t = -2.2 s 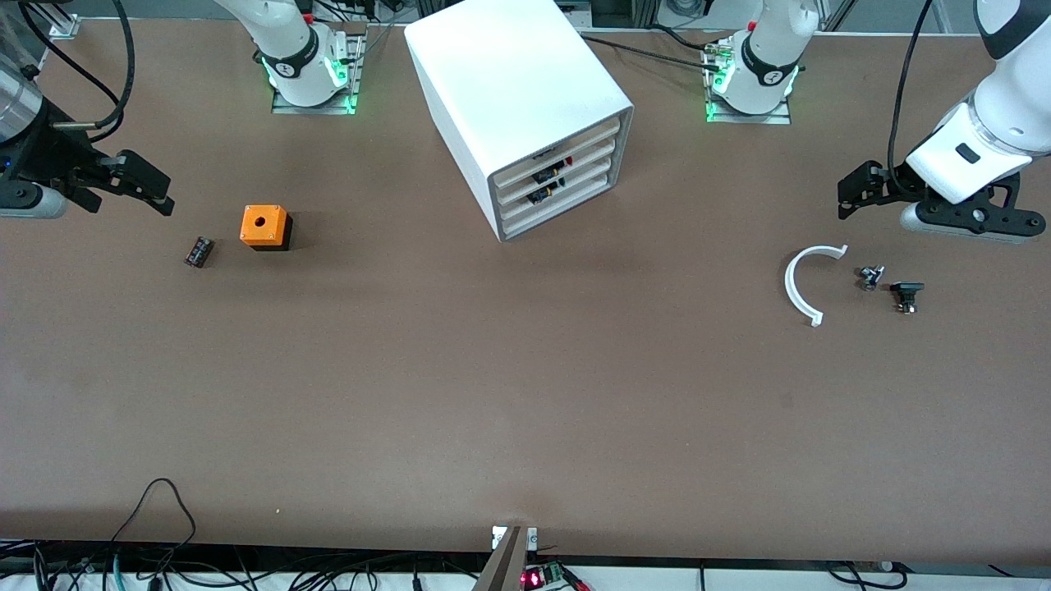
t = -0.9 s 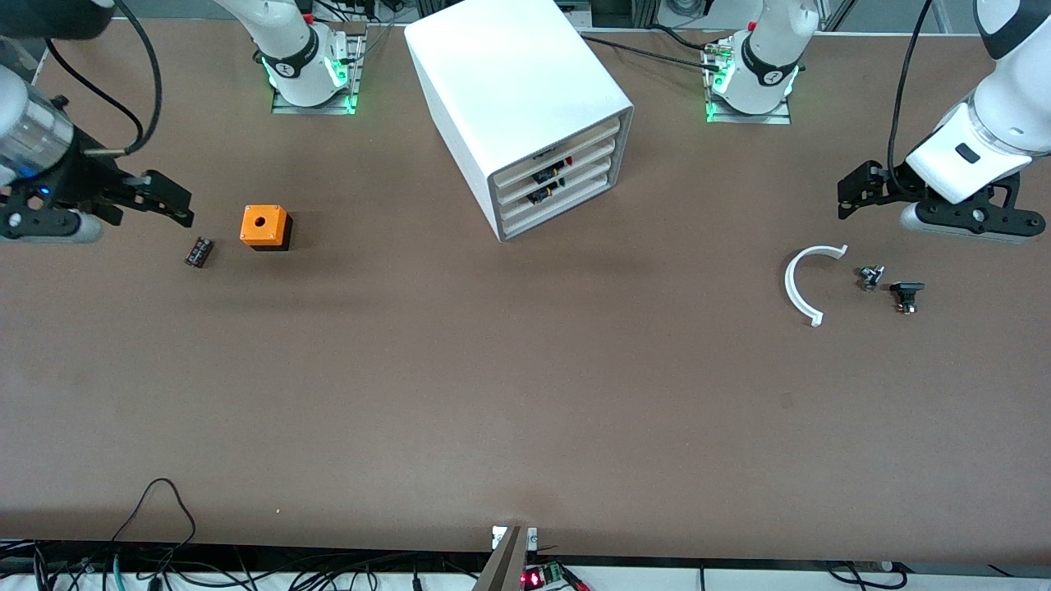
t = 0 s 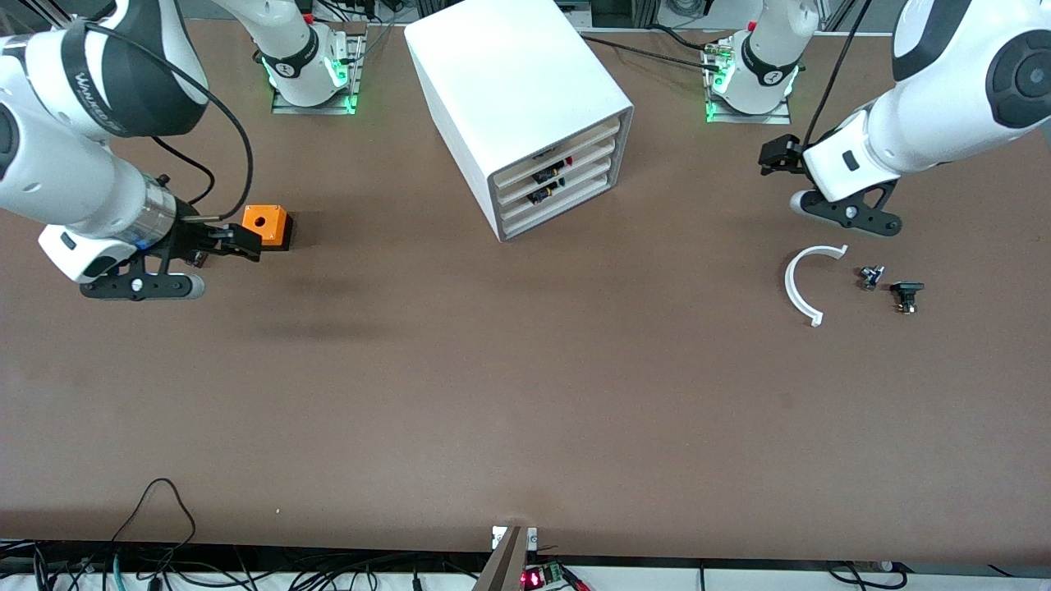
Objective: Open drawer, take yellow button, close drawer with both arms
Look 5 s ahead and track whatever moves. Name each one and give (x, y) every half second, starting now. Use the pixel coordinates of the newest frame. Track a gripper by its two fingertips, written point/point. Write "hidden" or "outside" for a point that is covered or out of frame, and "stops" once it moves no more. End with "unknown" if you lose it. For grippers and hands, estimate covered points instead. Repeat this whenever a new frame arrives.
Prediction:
white drawer: (525, 89) (525, 89) (525, 89) (525, 89) (525, 89) (525, 89) (525, 89) (531, 99) (555, 142) (567, 164) (568, 165)
robot's left gripper: (764, 169)/(819, 186) (708, 175)/(746, 204) (660, 184)/(682, 217) (637, 174)/(646, 207) (602, 148)/(605, 173) (599, 141)/(601, 160) (585, 133)/(585, 142) (586, 137)/(586, 142) (616, 181)/(616, 186) (630, 202)/(630, 211) (647, 201)/(648, 226)
robot's right gripper: (196, 256)/(254, 256) (232, 251)/(287, 259) (250, 244)/(304, 259) (269, 238)/(321, 257) (288, 236)/(338, 259) (307, 239)/(357, 264) (324, 243)/(372, 271) (356, 239)/(401, 272) (421, 227)/(462, 265) (485, 218)/(521, 258) (545, 203)/(577, 241)

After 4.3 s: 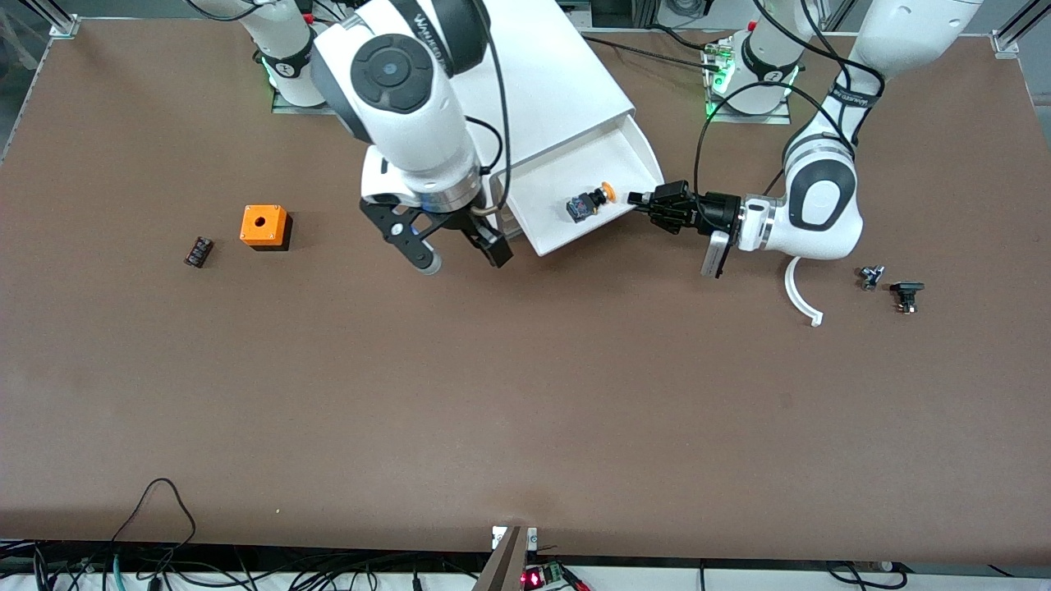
white drawer: (567, 164) (567, 165) (568, 165) (568, 166) (568, 166) (568, 166) (568, 166) (568, 166) (562, 156) (553, 142) (538, 114)
yellow button with black body: (590, 202) (591, 203) (593, 203) (594, 204) (594, 204) (575, 209) (506, 240) (392, 274) (299, 301) (236, 326) (248, 336)
robot's left gripper: (627, 200)/(627, 204) (637, 201)/(637, 220) (661, 202)/(667, 227) (692, 206)/(716, 228) (713, 212)/(756, 221) (700, 217)/(750, 212) (668, 251)/(714, 236) (628, 241)/(674, 226) (599, 239)/(642, 223) (575, 216)/(618, 199) (564, 192)/(609, 177)
robot's right gripper: (456, 222)/(495, 260) (519, 211)/(552, 250) (558, 198)/(588, 236) (566, 196)/(594, 233) (574, 209)/(587, 225) (565, 212)/(580, 228) (490, 253)/(510, 264) (374, 297)/(397, 302) (264, 325)/(288, 325) (219, 352)/(243, 350) (231, 356)/(252, 354)

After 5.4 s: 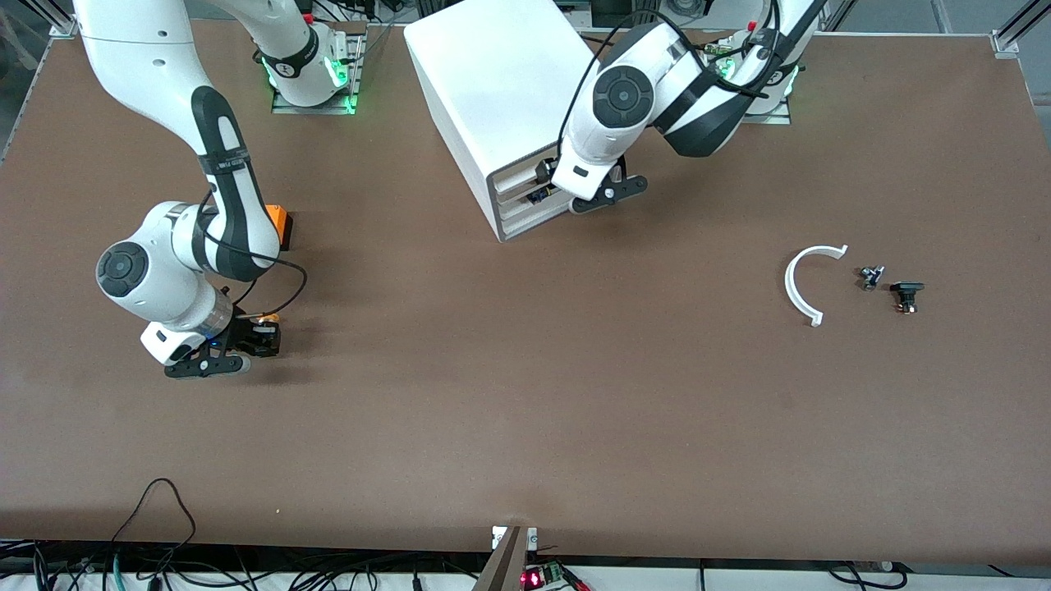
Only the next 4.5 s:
robot's left gripper: (551, 176)/(596, 161) (547, 169)/(591, 152) (555, 172)/(598, 154) (609, 184)/(660, 171) (719, 210)/(776, 217) (834, 238)/(895, 252) (851, 210)/(916, 223) (847, 212)/(911, 226) stops
robot's right gripper: (253, 351)/(272, 349) (258, 349)/(277, 348) (254, 351)/(280, 349) (235, 351)/(280, 345) (204, 331)/(254, 323) (181, 281)/(237, 273) (147, 212)/(206, 208) (135, 189)/(196, 189) (113, 185)/(178, 187) (117, 205)/(182, 208)

